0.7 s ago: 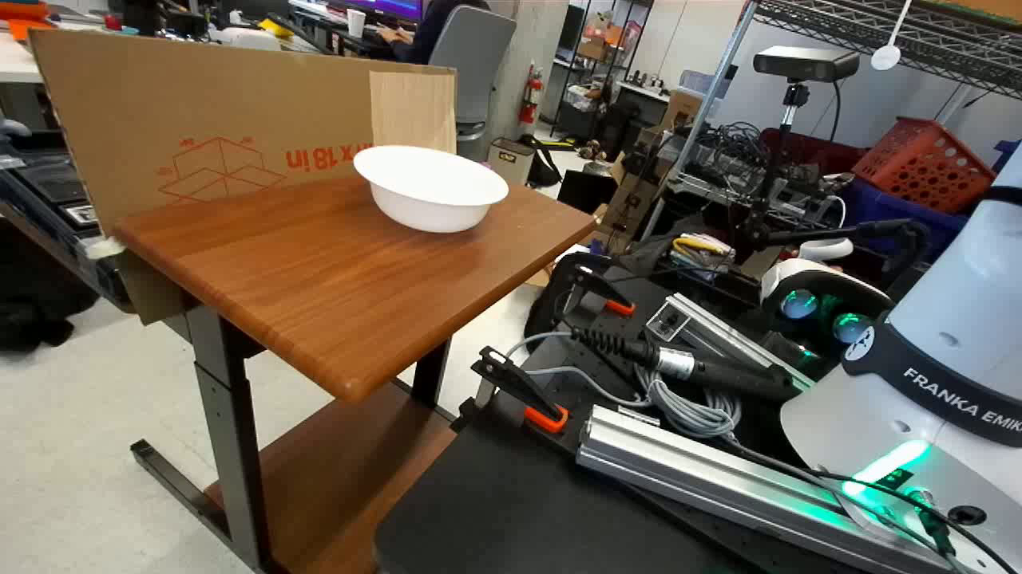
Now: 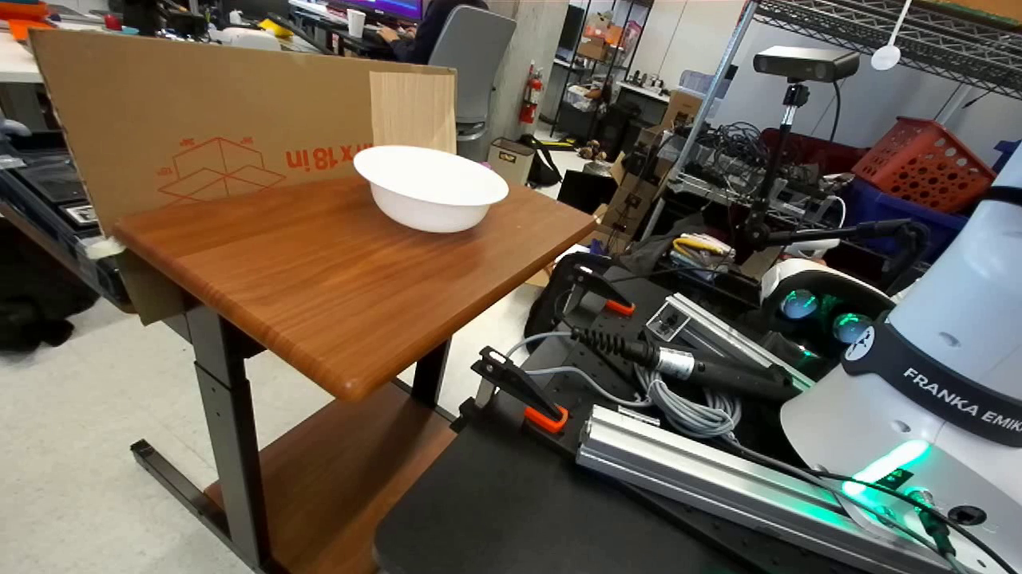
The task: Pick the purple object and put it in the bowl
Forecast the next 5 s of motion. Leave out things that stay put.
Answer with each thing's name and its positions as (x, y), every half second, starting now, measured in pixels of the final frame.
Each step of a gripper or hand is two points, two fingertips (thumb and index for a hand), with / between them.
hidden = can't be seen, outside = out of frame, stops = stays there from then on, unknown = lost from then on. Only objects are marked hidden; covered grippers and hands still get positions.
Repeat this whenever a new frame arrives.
human hand: outside outside (703, 281)/(691, 292) (742, 270)/(728, 278) (774, 256)/(759, 265) (757, 271)/(745, 280) outside outside outside outside outside
gripper: outside outside outside (597, 51)/(576, 39) (578, 67)/(553, 58) (565, 70)/(535, 60) (535, 101)/(503, 96) (506, 142)/(472, 144) (493, 160)/(460, 164) (495, 182)/(468, 187) (488, 173)/(471, 175)

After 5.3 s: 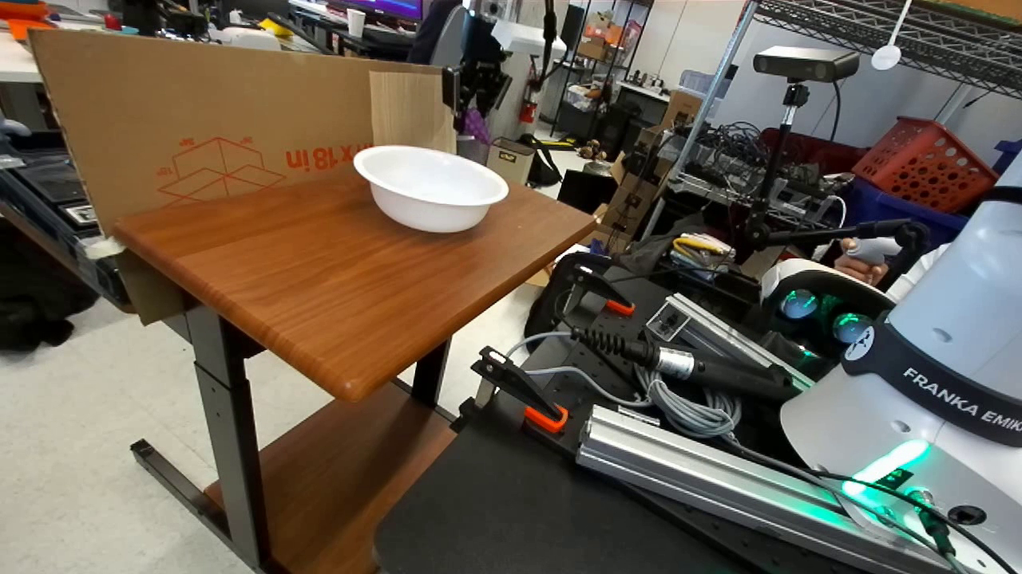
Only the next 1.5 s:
purple toy: (476, 126) (460, 126) (455, 174) hidden
human hand: (850, 242)/(837, 262) outside outside (888, 244)/(870, 255)
gripper: (476, 128)/(460, 130) (455, 127)/(439, 131) (454, 161)/(437, 168) (473, 150)/(441, 163)

